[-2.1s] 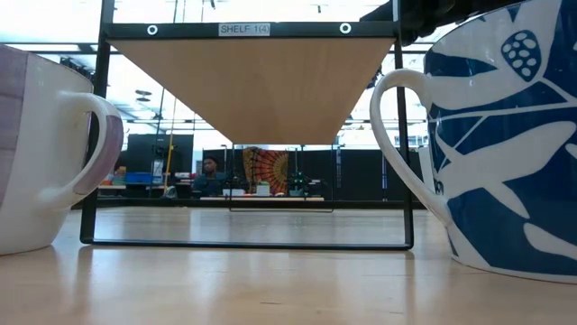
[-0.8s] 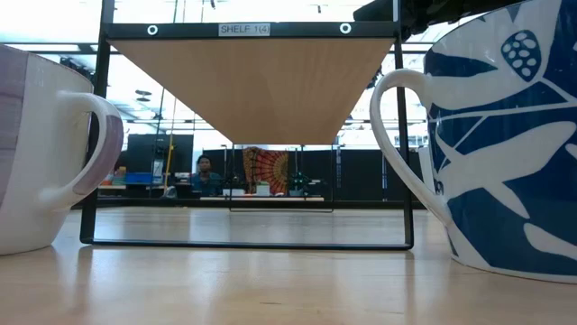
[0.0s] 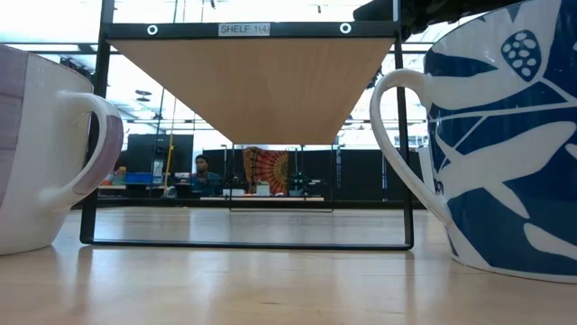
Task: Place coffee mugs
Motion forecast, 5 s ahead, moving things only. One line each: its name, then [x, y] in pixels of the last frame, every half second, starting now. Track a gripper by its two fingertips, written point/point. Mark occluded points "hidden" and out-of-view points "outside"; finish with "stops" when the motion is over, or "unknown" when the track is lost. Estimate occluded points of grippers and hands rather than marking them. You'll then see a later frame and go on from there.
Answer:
teal mug: hidden hidden hidden hidden [36, 87] [84, 51] [148, 27] [188, 29] hidden hidden hidden
robot's left gripper: outside outside outside outside outside [26, 50]/[20, 46] [115, 26]/[111, 22] [173, 55]/[170, 52] [199, 87]/[197, 85] [208, 90]/[206, 88] [212, 89]/[210, 88]
robot's right gripper: [347, 20]/[344, 30] [347, 20]/[344, 31] [347, 22]/[345, 34] [349, 29]/[346, 40] [352, 33]/[349, 47] [370, 37]/[362, 57] [375, 35]/[368, 57] [372, 32]/[365, 54] [374, 26]/[366, 48] stops

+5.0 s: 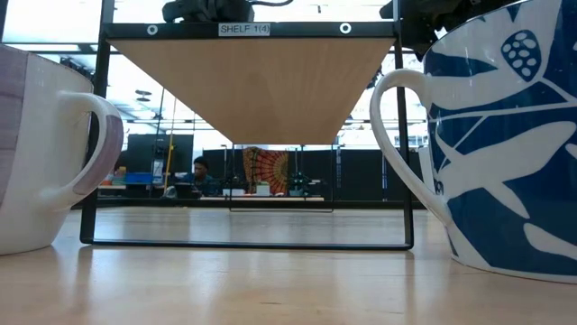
robot's left gripper: [212, 89]/[210, 88] [214, 89]/[211, 87] [218, 90]/[215, 87] [225, 65]/[220, 60] [204, 24]/[195, 13] [195, 47]/[181, 37] [184, 83]/[169, 80] [161, 46]/[146, 41] [160, 43]/[146, 38] [160, 42]/[147, 37] [162, 29]/[149, 27]
robot's right gripper: [372, 22]/[364, 45] [372, 22]/[364, 45] [372, 22]/[365, 45] [373, 22]/[365, 44] [382, 21]/[370, 46] [383, 41]/[377, 62] [415, 50]/[410, 67] [433, 52]/[431, 70] [507, 79]/[499, 92] [573, 71]/[573, 83] outside

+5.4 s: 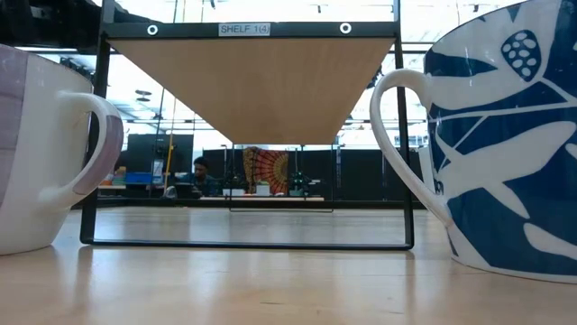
robot's left gripper: [162, 27]/[150, 24] [162, 27]/[150, 25] [162, 29]/[150, 26] [161, 40]/[149, 33] [159, 58]/[146, 48] stops
robot's right gripper: outside outside outside outside [486, 102]/[484, 104] [405, 59]/[404, 62] [352, 66]/[350, 68] [342, 80]/[340, 83] stops

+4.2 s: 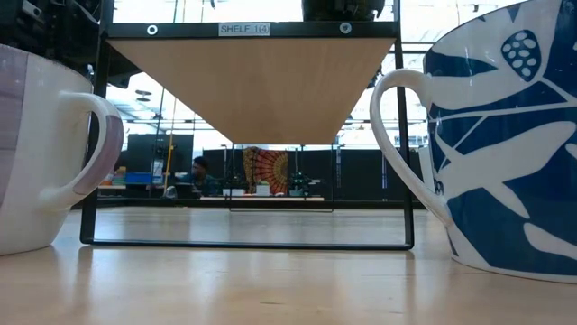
robot's right gripper: [333, 83]/[332, 85] [338, 83]/[337, 85] [338, 83]/[337, 86] [332, 82]/[331, 86] [332, 81]/[331, 86] [334, 76]/[332, 85] [334, 53]/[334, 64] [349, 43]/[348, 55] [382, 40]/[381, 53] [442, 27]/[437, 50] outside

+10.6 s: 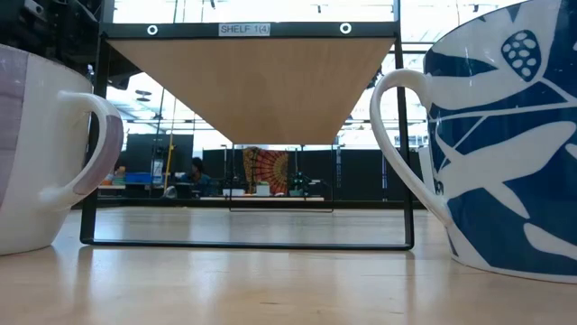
robot's right gripper: outside outside/[553, 150] outside/[544, 141] outside outside outside outside outside outside outside outside

